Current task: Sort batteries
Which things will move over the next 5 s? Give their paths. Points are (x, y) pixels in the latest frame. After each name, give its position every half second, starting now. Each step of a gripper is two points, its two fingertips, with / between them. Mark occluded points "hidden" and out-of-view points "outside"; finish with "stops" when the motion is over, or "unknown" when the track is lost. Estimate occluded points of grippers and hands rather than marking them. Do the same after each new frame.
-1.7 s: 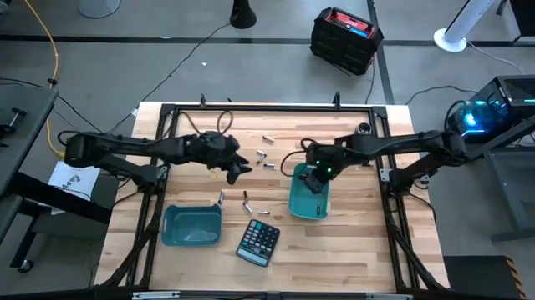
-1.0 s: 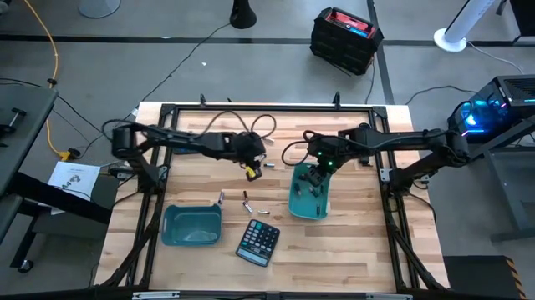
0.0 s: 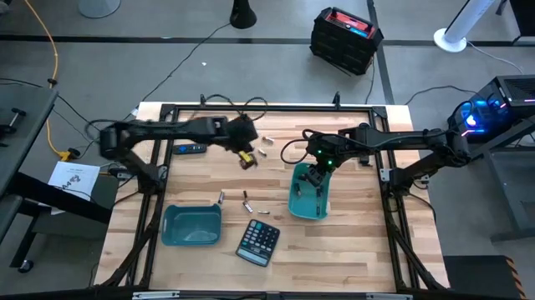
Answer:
silver battery: (221, 197) (221, 197) (221, 197) (221, 197) hidden hidden hidden (205, 234) stops
robot's left gripper: (252, 150)/(252, 151) (201, 207)/(201, 208) (206, 198)/(212, 205) (217, 191)/(225, 195) (219, 195)/(225, 198) (224, 172)/(225, 173) (194, 223)/(196, 226) (226, 185)/(229, 197) (250, 181)/(243, 191) (253, 191)/(246, 199) (253, 189)/(253, 190)
robot's right gripper: (309, 176)/(315, 170) (301, 167)/(306, 161) (300, 164)/(304, 159) (299, 164)/(304, 158) (299, 164)/(304, 158) (299, 163)/(304, 157) (298, 162)/(302, 156) (293, 169)/(297, 163) (290, 167)/(293, 162) stops

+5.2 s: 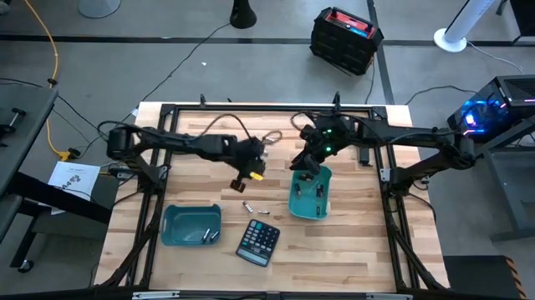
slim grey battery: hidden hidden (250, 159) hidden hidden hidden (191, 172) hidden hidden hidden hidden
robot's left gripper: (260, 173)/(260, 174) (299, 180)/(298, 181) (288, 155)/(287, 163) (241, 151)/(246, 158) (245, 153)/(250, 159) (242, 155)/(242, 156) (218, 145)/(220, 146) (186, 176)/(191, 179) (175, 169)/(182, 171) (172, 171)/(175, 173) (172, 175)/(172, 175)
robot's right gripper: (291, 167)/(292, 162) (300, 143)/(301, 137) (300, 142)/(302, 136) (300, 139)/(303, 133) (300, 138)/(303, 132) (301, 137)/(303, 131) (302, 133)/(305, 127) (292, 141)/(295, 136) (284, 145)/(287, 139) stops

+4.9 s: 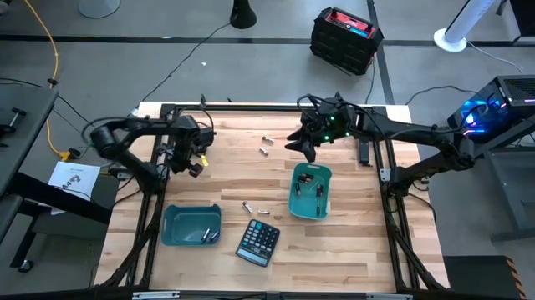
slim grey battery: hidden hidden hidden (191, 160) hidden (193, 164) hidden hidden (184, 219) (178, 220) (178, 217)
robot's left gripper: (175, 173)/(175, 173) (165, 175)/(166, 175) (186, 162)/(186, 162) (196, 150)/(196, 151) (189, 155)/(194, 162) (192, 162)/(197, 169) (202, 161)/(203, 161) (193, 214)/(193, 216) (216, 194)/(218, 204) (251, 192)/(244, 202) (251, 203)/(244, 211)

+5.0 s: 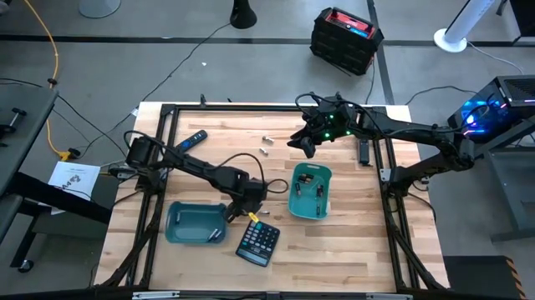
slim grey battery: (178, 217) (207, 219) hidden (196, 221) (192, 220) (188, 219) (184, 218) stops
silver battery: hidden hidden (219, 222) hidden hidden hidden (217, 210) (217, 210) (217, 210) hidden (215, 212)
slim grey battery: (263, 212) (263, 212) (263, 212) (263, 212) hidden hidden hidden hidden hidden hidden (222, 223)
robot's left gripper: (251, 203)/(244, 211) (252, 182)/(251, 184) (212, 198)/(212, 199) (211, 203)/(212, 214) (264, 175)/(260, 187) (274, 202)/(271, 214) (266, 202)/(264, 211) (260, 159)/(260, 159) (221, 185)/(221, 185) (217, 196)/(219, 203) (231, 161)/(235, 172)
robot's right gripper: (288, 143)/(291, 138) (288, 142)/(291, 137) (288, 142)/(291, 136) (288, 142)/(291, 137) (288, 153)/(290, 148) (291, 155)/(292, 150) (292, 156)/(293, 150) (291, 153)/(293, 147) (290, 152)/(292, 146) (289, 149)/(291, 143) (264, 136)/(269, 131)

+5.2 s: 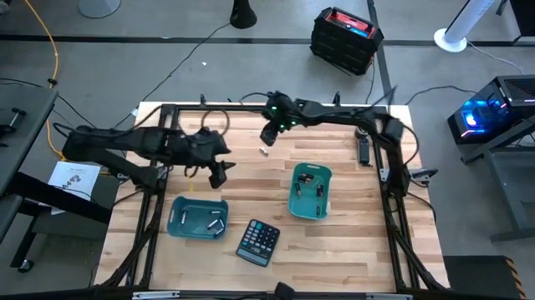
silver battery: hidden hidden (268, 139) (268, 139) hidden hidden hidden hidden (206, 230) stops
robot's left gripper: (231, 152)/(235, 164) (212, 145)/(217, 154) (202, 122)/(205, 132) (199, 121)/(200, 132) (190, 116)/(192, 128) (203, 130)/(208, 139) (214, 141)/(216, 153) (212, 138)/(213, 151) (220, 154)/(223, 167) (259, 165)/(261, 175) (262, 142)/(262, 152)
robot's right gripper: (262, 133)/(266, 127) (268, 139)/(272, 133) (274, 143)/(274, 142) (275, 153)/(278, 149) (273, 145)/(274, 144) (237, 191)/(237, 190) (213, 214)/(214, 212) (212, 213)/(214, 206) (256, 172)/(258, 162) (312, 151)/(318, 144) (316, 169)/(321, 165)

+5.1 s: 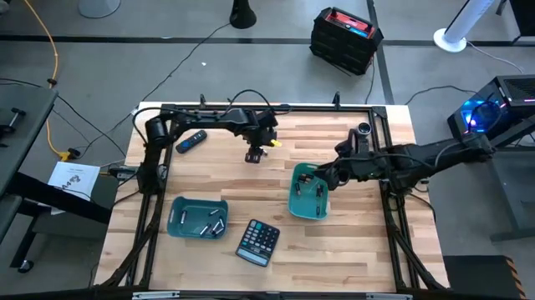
dark teal bin: (197, 218) (197, 218) (197, 218) (197, 218) (197, 218) (197, 216) (202, 209) (213, 198) (224, 186) stops
silver battery: (219, 232) (219, 232) (219, 232) (219, 232) (219, 232) (219, 230) (223, 223) (232, 210) (240, 198) stops
silver battery: (216, 227) (216, 227) (216, 227) (216, 227) hidden hidden (216, 226) hidden hidden hidden (222, 187)
slim grey battery: (183, 217) (183, 217) (183, 217) (183, 217) hidden hidden hidden hidden (235, 175) stops
silver battery: (214, 212) (214, 212) (214, 212) hidden hidden hidden hidden hidden (242, 182) stops
slim grey battery: (222, 223) (222, 223) (222, 223) (222, 223) (222, 223) (222, 221) (226, 213) (234, 199) (242, 185) stops
silver battery: (205, 229) (205, 229) (205, 229) (205, 229) hidden hidden (209, 220) (220, 203) (231, 187) (230, 187) (227, 190)
silver battery: (263, 152) hidden hidden hidden hidden hidden hidden hidden hidden hidden (224, 195)
robot's left gripper: (264, 143)/(262, 152) (264, 150)/(261, 157) (262, 155)/(262, 155) (237, 188)/(237, 188) (213, 216)/(213, 220) (206, 207)/(207, 211) (211, 198)/(211, 199) (230, 173)/(230, 173) (241, 190)/(241, 190) (218, 183)/(218, 183) (220, 171)/(220, 171)
robot's right gripper: (313, 171)/(318, 167) (307, 172)/(312, 168) (306, 171)/(310, 167) (304, 170)/(308, 165) (303, 169)/(307, 164) (303, 169)/(307, 164) (303, 167)/(307, 162) (303, 166)/(307, 162) (303, 168)/(307, 163) (315, 158)/(315, 158) (339, 163)/(339, 163)

